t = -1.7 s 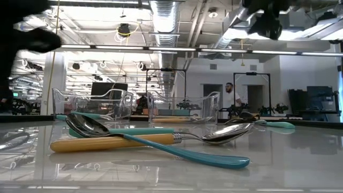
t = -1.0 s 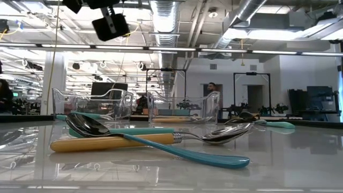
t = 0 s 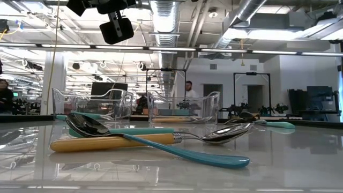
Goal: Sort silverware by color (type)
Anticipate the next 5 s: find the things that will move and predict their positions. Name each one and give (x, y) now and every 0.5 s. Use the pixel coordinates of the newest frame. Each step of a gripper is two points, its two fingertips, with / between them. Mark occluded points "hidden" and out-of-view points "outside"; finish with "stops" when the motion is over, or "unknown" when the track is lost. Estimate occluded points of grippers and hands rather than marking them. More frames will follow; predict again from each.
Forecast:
robot's left gripper: outside outside outside (148, 11)/outside (152, 20)/(148, 4) (149, 23)/(146, 6) (69, 51)/(57, 30) outside outside outside (12, 81)/(12, 81)
robot's right gripper: outside outside outside outside outside outside outside outside outside outside/(280, 11) outside/(272, 13)

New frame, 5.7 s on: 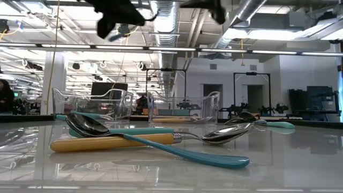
blue-handled spoon: (135, 27) (144, 42) (146, 47) (161, 34) hidden hidden hidden hidden hidden hidden hidden
robot's left gripper: (145, 24)/(145, 24) (155, 43)/(155, 43) (154, 45)/(154, 45) (151, 39)/(155, 29) (131, 21)/(134, 5) (137, 32)/(141, 16) (142, 34)/(147, 20) (142, 34)/(147, 20) (138, 33)/(137, 15) (143, 24)/(143, 5) (142, 20)/outside
robot's right gripper: outside/(182, 8) (168, 17)/(176, 33) (158, 33)/(165, 44) (170, 26)/(171, 28) outside outside outside outside outside (265, 43)/(272, 52) (249, 104)/(250, 105)

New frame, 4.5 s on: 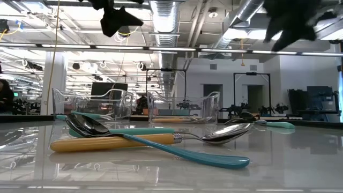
mint-handled spoon: hidden hidden hidden hidden hidden hidden hidden (5, 133) (7, 133) (62, 75) (98, 62)
robot's left gripper: (143, 24)/(143, 5) (142, 20)/outside (139, 19)/outside (120, 37)/(123, 15) outside outside outside outside outside (25, 87)/(23, 87) (100, 61)/(100, 60)
robot's right gripper: (265, 43)/(272, 52) (249, 104)/(250, 105) (249, 118)/(248, 115) (249, 100)/(253, 100) (242, 86)/(247, 91) (246, 87)/(251, 91) (246, 87)/(251, 92) (248, 87)/(252, 92) (248, 87)/(252, 92) (255, 48)/(258, 59) (250, 10)/(251, 28)

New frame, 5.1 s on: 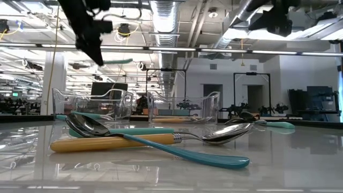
mint-handled spoon: (104, 63) (96, 97) (92, 116) stops
mint-handled spoon: (147, 133) (147, 133) (147, 133) (147, 133) (147, 133) (147, 133) (147, 132) (147, 132) (142, 114) (134, 84) (105, 75)
robot's left gripper: (101, 66)/(101, 66) (92, 94)/(92, 95) (96, 85)/(98, 86) (99, 56)/(86, 47) (136, 64)/(122, 58) (175, 111)/(169, 111) (154, 126)/(144, 129) (151, 142)/(141, 148) (146, 145)/(145, 145) (150, 84)/(150, 84) (102, 75)/(102, 75)
robot's right gripper: (248, 11)/(250, 29) (241, 2)/(243, 25) (241, 4)/(243, 27) (229, 17)/(233, 36) (249, 32)/(250, 49) (293, 35)/(286, 50) (298, 31)/(290, 46) (293, 33)/(287, 47) (282, 35)/(281, 49) (270, 27)/(274, 42) (254, 36)/(259, 51)

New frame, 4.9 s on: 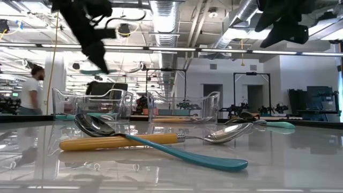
mint-handled spoon: (108, 71) (93, 93) (90, 115) stops
dark-handled spoon: (242, 122) (242, 122) (242, 122) (242, 122) (242, 122) (242, 122) (242, 122) (244, 122) (244, 121) (243, 96) (244, 32)
robot's left gripper: (108, 73)/(108, 73) (90, 89)/(90, 91) (94, 85)/(99, 85) (135, 54)/(139, 42) (135, 39)/(140, 26) (133, 42)/(138, 30) (132, 43)/(138, 30) (132, 43)/(138, 30) (132, 44)/(138, 31) (132, 44)/(138, 32) (134, 44)/(137, 35)
robot's right gripper: (257, 33)/(262, 47) (243, 32)/(249, 47) (259, 66)/(267, 72) (251, 105)/(253, 106) (251, 118)/(251, 115) (239, 111)/(245, 107) (238, 116)/(243, 112) (247, 109)/(249, 106) (247, 127)/(247, 123) (248, 115)/(248, 115) (247, 37)/(248, 38)

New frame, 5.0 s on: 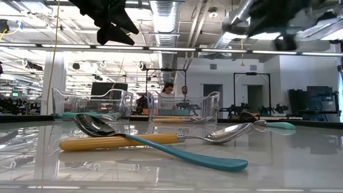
mint-handled spoon: (275, 124) (275, 124) (275, 124) (275, 124) (275, 124) (275, 124) (276, 125) (276, 125) (262, 104) (219, 7) (197, 6)
robot's left gripper: (134, 44)/(137, 35) (139, 35)/(141, 24) (139, 36)/(142, 23) (139, 37)/(144, 24) (140, 36)/(144, 23) (140, 35)/(144, 22) (140, 35)/(144, 21) (140, 35)/(144, 21) (133, 36)/(134, 20) (174, 5)/outside (200, 4)/outside
robot's right gripper: (247, 37)/(248, 38) outside outside outside outside (284, 81)/(293, 84) (259, 114)/(266, 115) (262, 128)/(268, 128) (244, 105)/(245, 105) outside outside

